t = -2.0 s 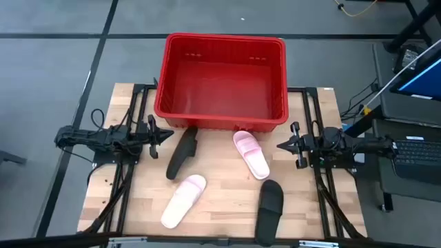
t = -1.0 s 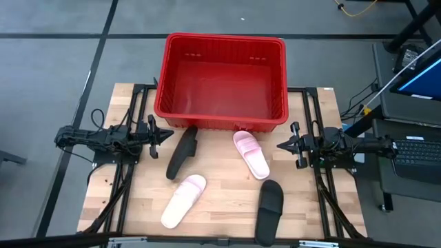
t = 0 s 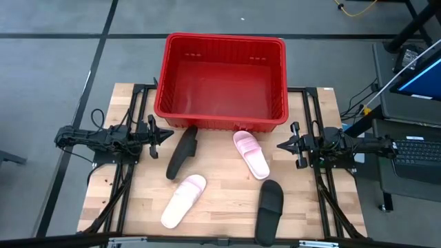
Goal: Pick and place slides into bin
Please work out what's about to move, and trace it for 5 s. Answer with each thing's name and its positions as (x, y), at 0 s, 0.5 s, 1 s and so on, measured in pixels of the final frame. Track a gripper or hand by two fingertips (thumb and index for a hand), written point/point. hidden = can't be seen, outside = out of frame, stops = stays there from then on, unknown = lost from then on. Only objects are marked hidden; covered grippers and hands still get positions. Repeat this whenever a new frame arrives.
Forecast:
robot's left gripper: (174, 132)/(174, 133) (174, 132)/(174, 133) (174, 131)/(174, 132) (174, 132)/(174, 133) (165, 129)/(165, 130) (171, 128)/(171, 128) (181, 143)/(181, 143) (177, 168)/(177, 168) (181, 197)/(181, 197) (181, 203)/(181, 203) (179, 206)/(179, 206)
robot's right gripper: (277, 146)/(277, 146) (277, 146)/(277, 146) (277, 146)/(277, 146) (278, 143)/(278, 143) (284, 132)/(284, 132) (282, 135)/(282, 135) (280, 139)/(280, 139) (284, 149)/(284, 149) stops

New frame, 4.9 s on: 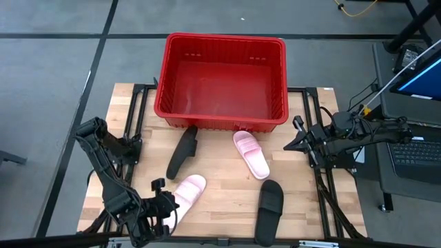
pink slide sandal: (183, 201) (183, 201) (183, 201) (183, 201) (183, 201) (183, 201) (184, 201) (197, 199) (213, 195) (219, 173) (218, 137)
robot's left gripper: (179, 206)/(179, 206) (180, 201)/(181, 206) (176, 193)/(176, 201) (183, 194)/(182, 201) (186, 192)/(185, 199) (185, 193)/(185, 197) (185, 195)/(185, 195) (194, 190)/(194, 190) (213, 179)/(213, 179) (215, 169)/(215, 169) (216, 126)/(216, 126)

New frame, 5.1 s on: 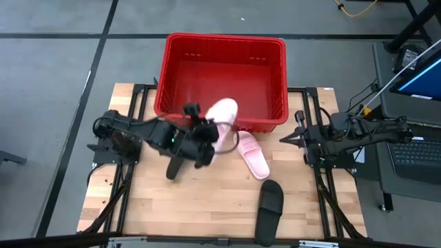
pink slide sandal: (216, 129) (201, 100) (194, 82) (191, 72) (190, 65) (191, 74) (190, 77) (189, 81) (190, 85) (187, 88) (186, 90)
robot's left gripper: (213, 118)/(213, 118) (196, 82)/(196, 82) (192, 67)/(192, 67) (191, 56)/(191, 57) (185, 53)/(185, 53) (190, 65)/(190, 65) (191, 70)/(191, 70) (188, 72)/(188, 72) (189, 75)/(189, 75) (186, 80)/(186, 80) (184, 81)/(184, 81)
robot's right gripper: (279, 140)/(279, 140) (275, 131)/(275, 130) (275, 122)/(275, 121) (275, 120)/(275, 120) stops

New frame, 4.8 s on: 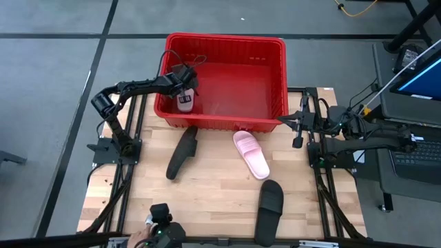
human hand: (152, 231)/(150, 224) (152, 230)/(150, 223) (153, 230)/(151, 222) (154, 229)/(151, 221) (152, 230)/(149, 222) (145, 237)/(141, 230) outside outside outside outside outside
robot's left gripper: (184, 81)/(184, 81) (185, 82)/(185, 82) (185, 82)/(185, 83) (187, 84)/(187, 85) (184, 83)/(185, 86) (183, 78)/(184, 83) (191, 77)/(193, 81) (195, 93)/(195, 93) (197, 118)/(197, 118) (194, 135)/(194, 135) (192, 139)/(192, 139)
robot's right gripper: (276, 118)/(276, 118) (276, 118)/(276, 118) (276, 118)/(276, 118) (276, 118)/(276, 118) (276, 118)/(276, 118) (276, 118)/(276, 118) (276, 118)/(276, 118) (280, 117)/(280, 117) (275, 135)/(275, 135) (272, 149)/(272, 149) (268, 155)/(268, 155)

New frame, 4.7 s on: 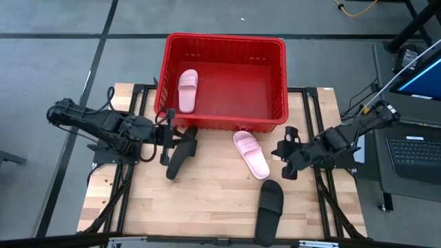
pink slide sandal: (252, 155) (252, 155) (252, 155) (252, 155) (252, 155) (252, 155) (252, 155) (247, 159) (241, 158) (239, 145) (239, 132)
robot's left gripper: (193, 139)/(193, 139) (192, 138)/(192, 138) (193, 137)/(193, 137) (193, 137)/(193, 137) (193, 137)/(193, 137) (193, 137)/(193, 137) (193, 137)/(193, 137) (193, 137)/(193, 137) (194, 137)/(194, 138) (195, 139)/(195, 139) (206, 130)/(206, 131)
robot's right gripper: (272, 153)/(272, 153) (269, 154)/(270, 153) (266, 154)/(268, 151) (263, 154)/(266, 145) (259, 152)/(262, 143) (254, 150)/(258, 141) (256, 147)/(256, 145) (248, 147)/(249, 146) (242, 146)/(242, 145) (242, 130)/(242, 129) (246, 119)/(247, 119)

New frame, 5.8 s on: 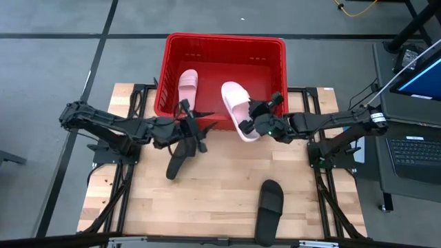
pink slide sandal: (240, 111) (236, 109) (232, 107) (229, 105) (227, 103) (225, 102) (222, 100) (220, 95) (219, 87) (216, 80) (213, 76)
robot's left gripper: (215, 113)/(218, 120) (224, 106)/(227, 113) (222, 101)/(225, 107) (224, 98)/(227, 105) (222, 92)/(224, 97) (222, 94)/(223, 95) (221, 92)/(221, 93) (217, 89)/(217, 89) (210, 75)/(210, 75) (211, 70)/(211, 70) (210, 64)/(210, 64)
robot's right gripper: (249, 99)/(249, 99) (242, 97)/(242, 96) (240, 94)/(240, 94) (238, 94)/(239, 94) (237, 95)/(238, 95) (236, 97)/(236, 96) (233, 100)/(236, 97) (232, 110)/(239, 100) (242, 113)/(242, 112) (243, 116)/(243, 116) (250, 105)/(250, 105)

